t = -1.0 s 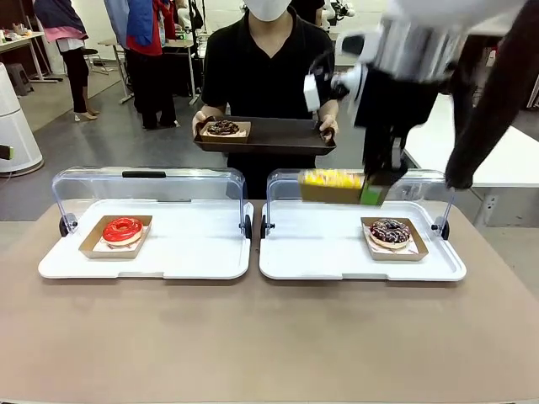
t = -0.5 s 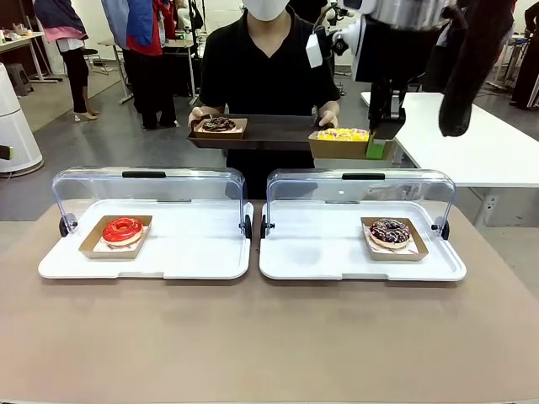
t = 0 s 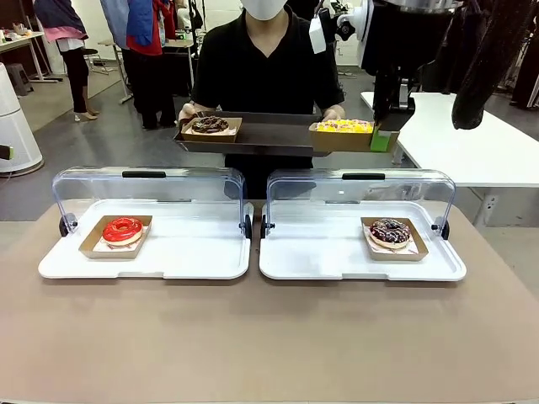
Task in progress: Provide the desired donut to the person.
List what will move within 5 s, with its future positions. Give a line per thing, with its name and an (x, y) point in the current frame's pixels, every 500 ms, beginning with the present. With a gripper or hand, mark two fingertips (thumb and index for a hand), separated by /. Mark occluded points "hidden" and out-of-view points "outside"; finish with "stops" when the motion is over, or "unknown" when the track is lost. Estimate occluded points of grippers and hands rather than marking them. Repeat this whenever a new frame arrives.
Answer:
yellow donut in paper box: (354, 136) (355, 139) (328, 136) (302, 134) (287, 137) (289, 149) (288, 152) (288, 152) (299, 146) (309, 139) (320, 133)
chocolate donut in paper box: (211, 129) (204, 154) (203, 154) (203, 154) (202, 154) (202, 153) (201, 152) (199, 151) (215, 146) (231, 140) (248, 135)
dark serving tray: (257, 134) (256, 156) (255, 156) (255, 156) (254, 155) (254, 154) (253, 154) (251, 154) (263, 148) (276, 143) (288, 137)
hand on the left: (195, 113)/(186, 125) (184, 131)/(174, 147) (183, 131)/(173, 147) (182, 130)/(172, 147) (182, 130)/(171, 147) (182, 130)/(171, 147) (180, 130)/(169, 146) (179, 130)/(168, 146) (192, 126)/(183, 143) (206, 122)/(198, 139) (220, 118)/(213, 136)
hand on the right: (325, 120)/(334, 129) (332, 135)/(339, 155) (332, 137)/(339, 156) (332, 139)/(339, 157) (331, 140)/(338, 157) (330, 139)/(338, 156) (329, 139)/(336, 155) (327, 138)/(334, 154) (332, 132)/(340, 146) (337, 125)/(346, 138) (343, 119)/(353, 130)
robot's right gripper: (377, 148)/(377, 149) (377, 151)/(378, 151) (377, 150)/(377, 151) (327, 131)/(327, 132) (301, 146)/(301, 147) (307, 159)/(308, 164) (306, 152)/(308, 163) (307, 143)/(310, 160) (310, 142)/(314, 160) (399, 160)/(413, 182) (424, 179)/(437, 205)

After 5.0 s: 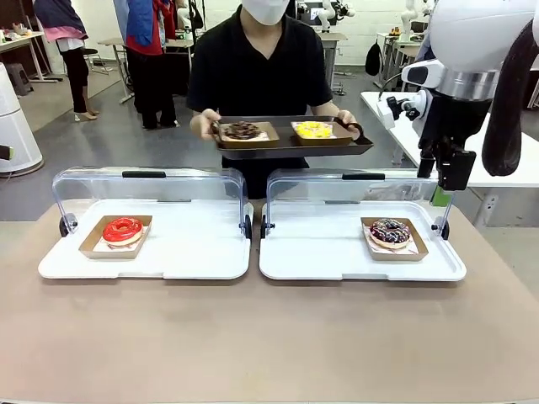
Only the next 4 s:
yellow donut in paper box: (320, 133) (362, 124) (396, 118) (416, 118) (432, 123) (446, 129) (457, 135) stops
chocolate donut in paper box: (248, 135) (314, 131) (379, 130) (427, 135) (456, 142) (472, 147) (483, 154) stops
dark serving tray: (288, 137) (338, 130) (384, 125) (414, 127) (436, 133) (450, 139) (461, 146) stops
hand on the left: (220, 118)/(213, 136) (283, 121)/(284, 136) (349, 128)/(355, 138) (408, 136)/(411, 146) (443, 145)/(447, 153) (462, 153)/(466, 162) (474, 159)/(478, 167) stops
hand on the right: (343, 119)/(353, 130) (362, 109)/(371, 119) (378, 103)/(387, 109) (391, 105)/(389, 111) (403, 111)/(399, 117) (418, 117)/(412, 123) (430, 124)/(422, 128) stops
robot's right gripper: (424, 179)/(437, 205) (421, 178)/(435, 204) (421, 178)/(435, 204) (437, 171)/(449, 193) (493, 178)/(505, 198) (520, 168)/outside (524, 157)/outside stops

